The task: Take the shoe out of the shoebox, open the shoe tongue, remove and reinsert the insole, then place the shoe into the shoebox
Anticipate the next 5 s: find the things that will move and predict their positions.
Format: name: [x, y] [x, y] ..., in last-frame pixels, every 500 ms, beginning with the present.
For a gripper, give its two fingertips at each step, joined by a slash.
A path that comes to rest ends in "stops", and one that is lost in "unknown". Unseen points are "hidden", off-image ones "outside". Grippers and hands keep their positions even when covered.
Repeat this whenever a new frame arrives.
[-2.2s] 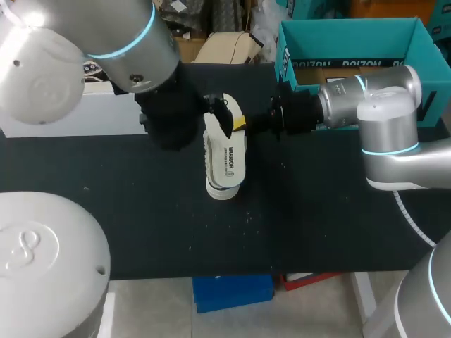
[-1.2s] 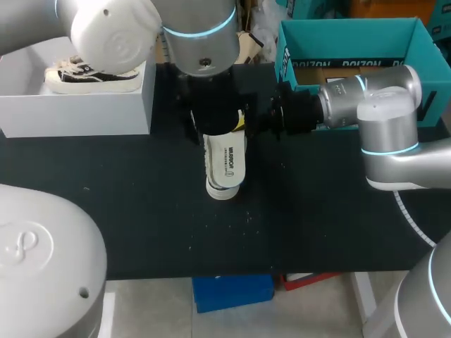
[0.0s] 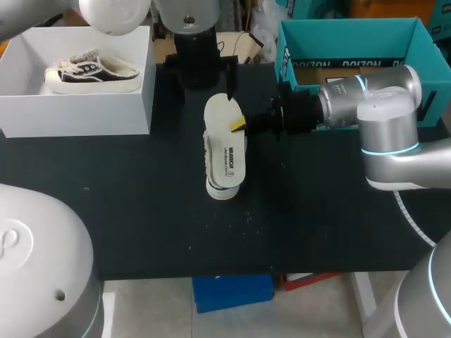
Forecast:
robot's left gripper: [229, 98]/[190, 103] [229, 90]/[191, 94] [239, 89]/[201, 93] [244, 121]/[203, 125] [250, 140]/[207, 149] [242, 142]/[200, 155] [224, 142]/[192, 158] [208, 144]/[191, 166] [200, 148]/[197, 167] [196, 145]/[197, 162] [210, 136]/[211, 147]

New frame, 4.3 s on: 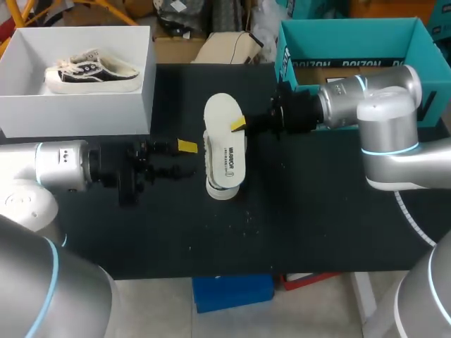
white insole: [225, 139] [225, 139] [225, 139] [226, 141] [226, 143] [218, 159] [205, 186] [195, 202] [197, 206] [198, 209] [198, 214]
robot's left gripper: [196, 150]/[196, 168] [203, 140]/[204, 154] [222, 132]/[222, 139] [227, 136]/[227, 138] [228, 139]/[228, 141] [220, 153]/[220, 155] [206, 183]/[205, 185] [196, 197]/[195, 199] [197, 199]/[196, 201] [199, 203]/[199, 205] [200, 210]/[199, 212]
robot's right gripper: [229, 129]/[230, 130] [229, 129]/[230, 130] [229, 129]/[230, 130] [229, 129]/[230, 130] [232, 122]/[233, 130] [254, 118]/[266, 137] [282, 122]/[301, 138] [305, 130]/[326, 140] [308, 144]/[332, 138] [310, 162]/[335, 144] [312, 172]/[339, 153]

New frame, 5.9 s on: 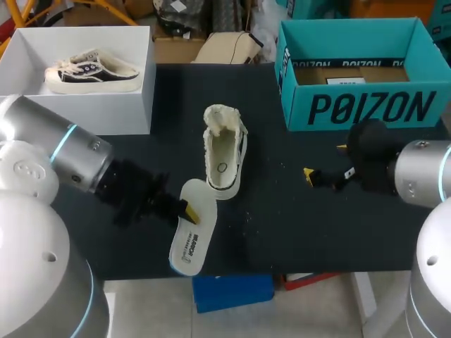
white insole: [195, 226] [191, 220] [192, 201] [198, 189] [206, 184] [215, 177] [220, 172] [222, 169] [221, 168] [221, 167] [223, 161]
robot's left gripper: [197, 221]/[195, 223] [198, 219]/[197, 221] [194, 197]/[193, 199] [202, 187]/[200, 189] [209, 182]/[207, 183] [217, 176]/[216, 177] [223, 168]/[221, 170] [224, 161]/[222, 163] [225, 161]/[209, 175] [213, 182]/[210, 184] [217, 174]/[215, 176]

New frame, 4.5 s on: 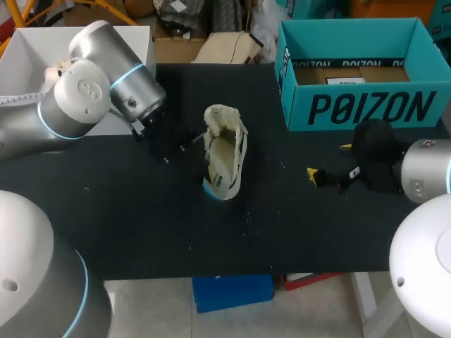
white insole: [221, 167] [223, 161] [224, 157] [225, 154] [226, 154] [226, 154] [227, 155] [230, 155] stops
robot's left gripper: [213, 182]/[210, 184] [217, 174]/[215, 176] [221, 167]/[219, 168] [224, 162]/[223, 164] [227, 153]/[212, 167] [222, 161]/[209, 169] [215, 171]/[215, 171] [222, 171]/[222, 171] [229, 167]/[229, 167] [231, 178]/[231, 178] [237, 174]/[237, 174]

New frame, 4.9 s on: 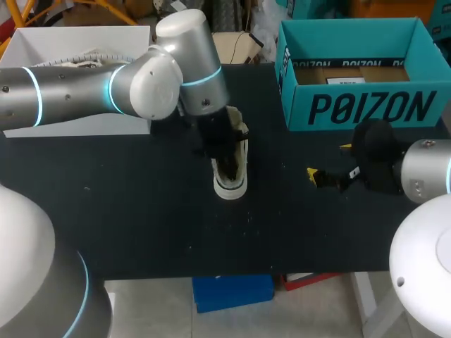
robot's left gripper: [235, 179]/[235, 179] [224, 135]/[224, 135] [190, 98]/[190, 98] [202, 90]/[202, 90] [219, 96]/[219, 96] [232, 114]/[232, 114] [227, 131]/[227, 131] [232, 137]/[232, 137] [232, 119]/[232, 119] [210, 122]/[210, 122] [223, 132]/[223, 132]

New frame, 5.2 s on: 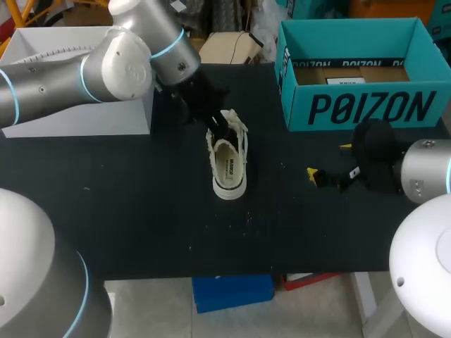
robot's left gripper: [228, 136]/[228, 136] [214, 128]/[214, 128] [188, 131]/[179, 145] [182, 124]/[171, 153] [159, 131]/[150, 160] stops
robot's right gripper: [310, 172]/[338, 153] [310, 172]/[338, 153] [310, 172]/[338, 153] [310, 172]/[338, 153] [310, 172]/[337, 150] [276, 158]/[302, 134] [272, 156]/[299, 137] [238, 144]/[271, 137] [223, 144]/[258, 138] [230, 140]/[252, 137] [236, 141]/[258, 138]

